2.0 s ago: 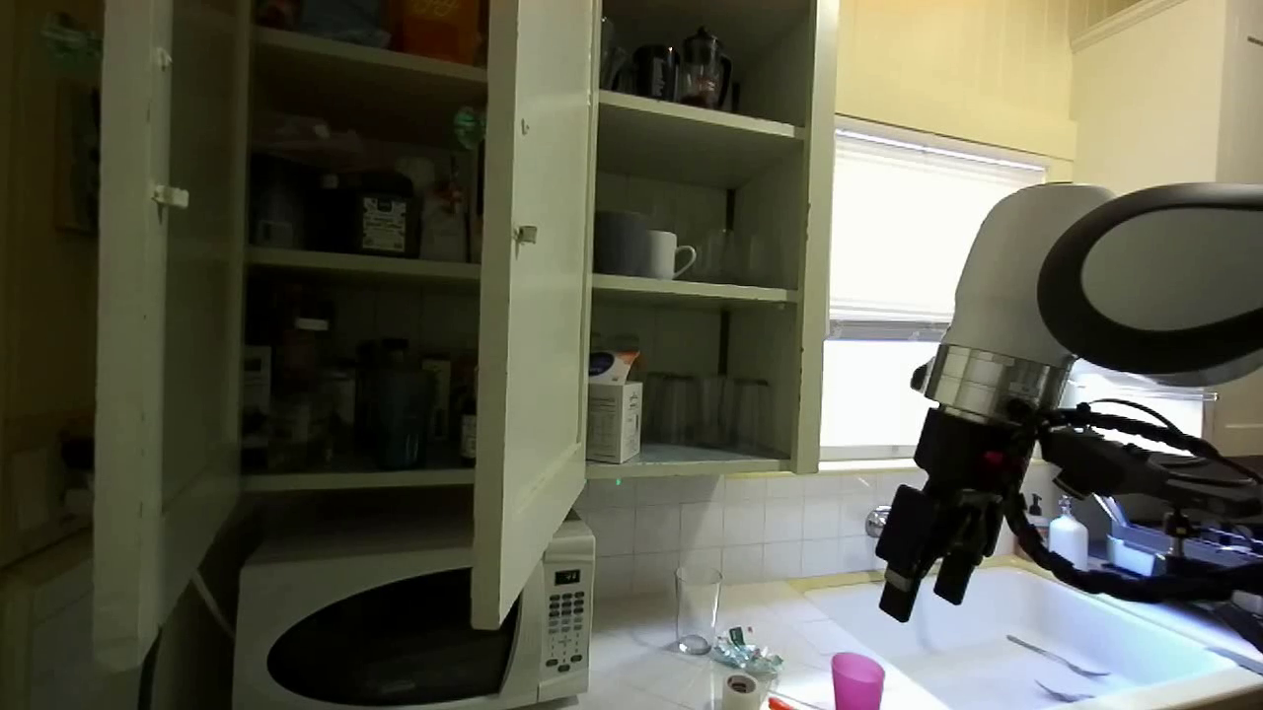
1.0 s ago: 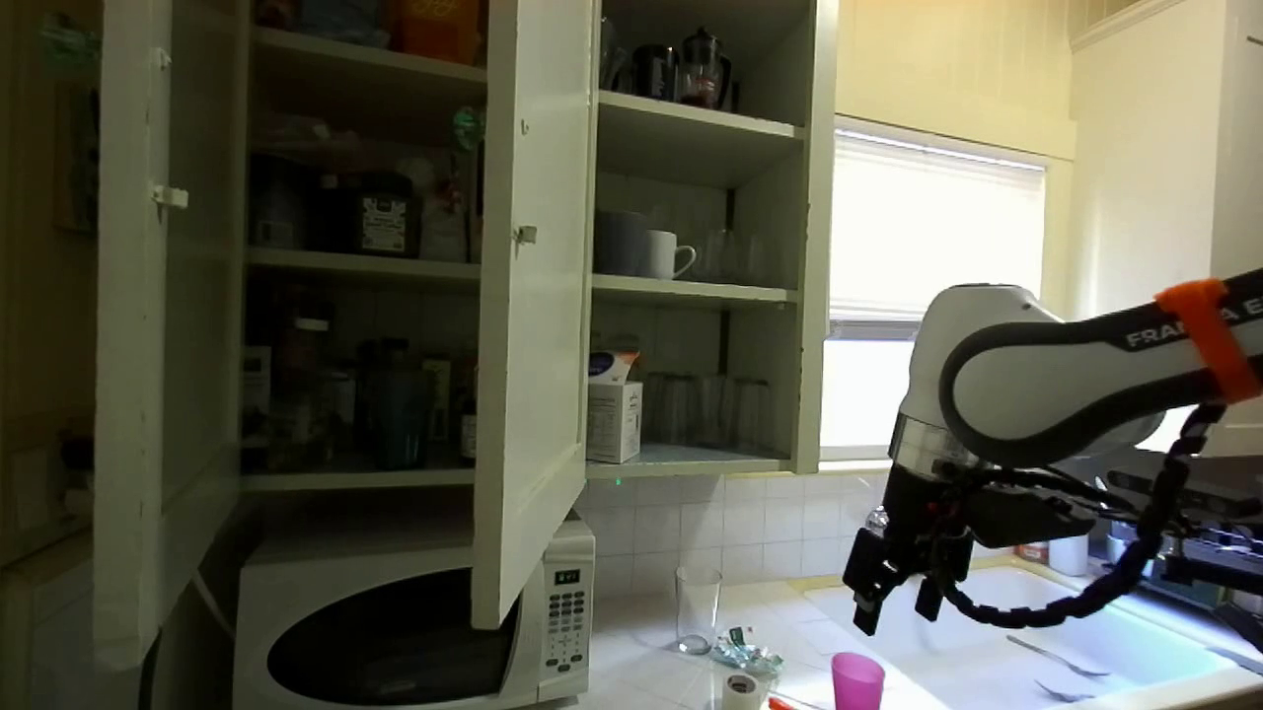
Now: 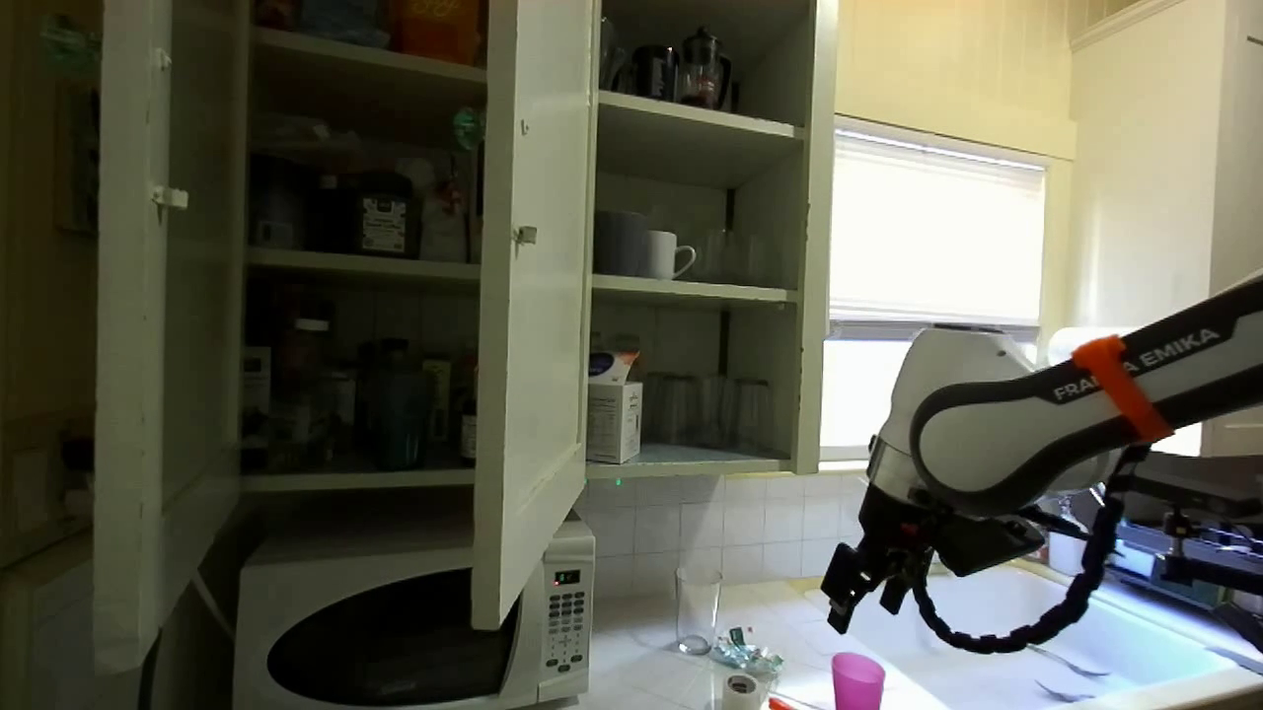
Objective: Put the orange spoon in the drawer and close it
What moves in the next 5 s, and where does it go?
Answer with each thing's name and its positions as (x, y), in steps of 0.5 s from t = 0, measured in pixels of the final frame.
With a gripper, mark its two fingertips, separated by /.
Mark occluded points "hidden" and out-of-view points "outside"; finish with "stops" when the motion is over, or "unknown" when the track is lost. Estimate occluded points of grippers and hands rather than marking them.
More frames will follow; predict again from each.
gripper: (885, 608)/(838, 627) (838, 630)/(796, 643) (780, 637)/(736, 651) (778, 668)/(734, 684) (771, 671)/(727, 687) (757, 686)/(713, 703) (756, 702)/outside (793, 705)/outside outside outside outside

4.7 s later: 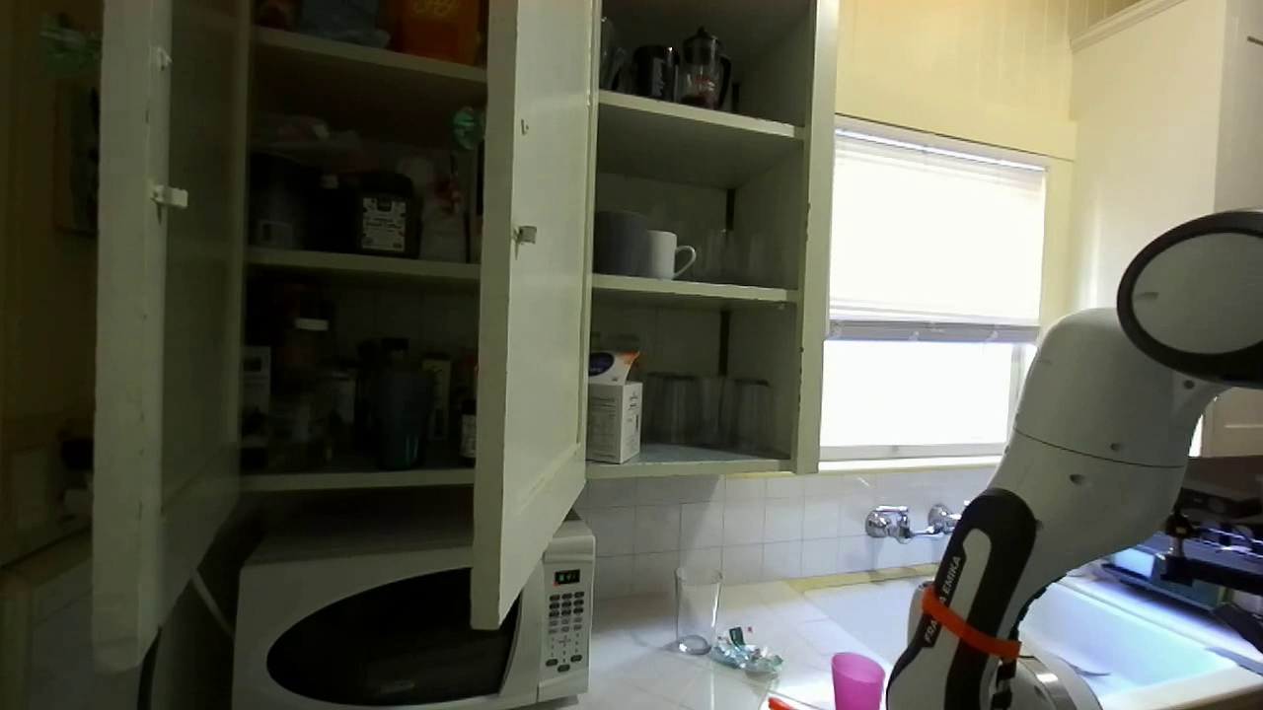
pink plastic cup: (856, 686) (856, 686) (856, 686) (856, 686) (856, 686) (856, 686) (856, 686) (857, 686) (855, 686) (843, 684) (832, 681)
gripper: outside outside outside outside (912, 662)/(862, 679) (890, 680)/(845, 698) (879, 670)/(837, 691) (835, 653)/(801, 680) (840, 672)/(809, 700) (835, 676)/(804, 703) (834, 682)/(802, 708)

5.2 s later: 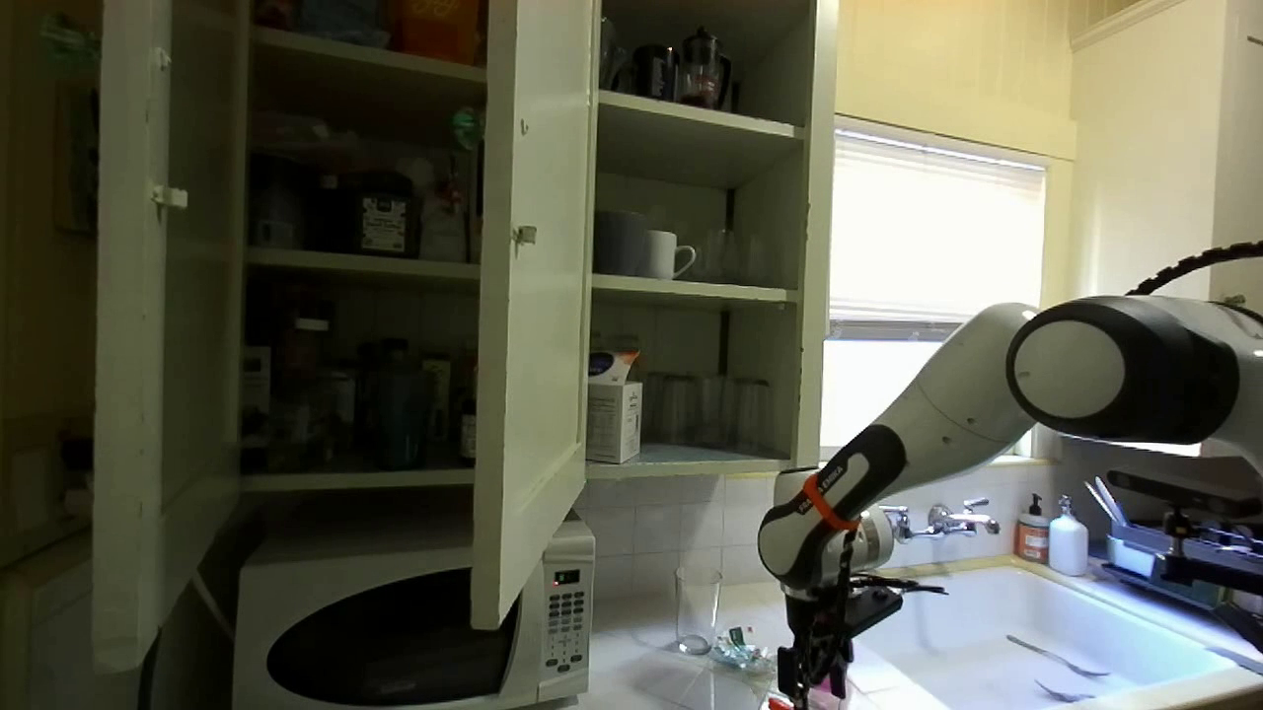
pink plastic cup: (827, 680) (819, 670) (811, 659) (806, 651) (811, 651) (816, 652) (819, 654) (821, 655) hidden hidden hidden
orange spoon: (785, 706) (802, 707) (818, 707) (831, 708) hidden hidden hidden hidden hidden hidden hidden
gripper: (837, 693)/outside outside outside outside outside outside outside outside outside outside outside

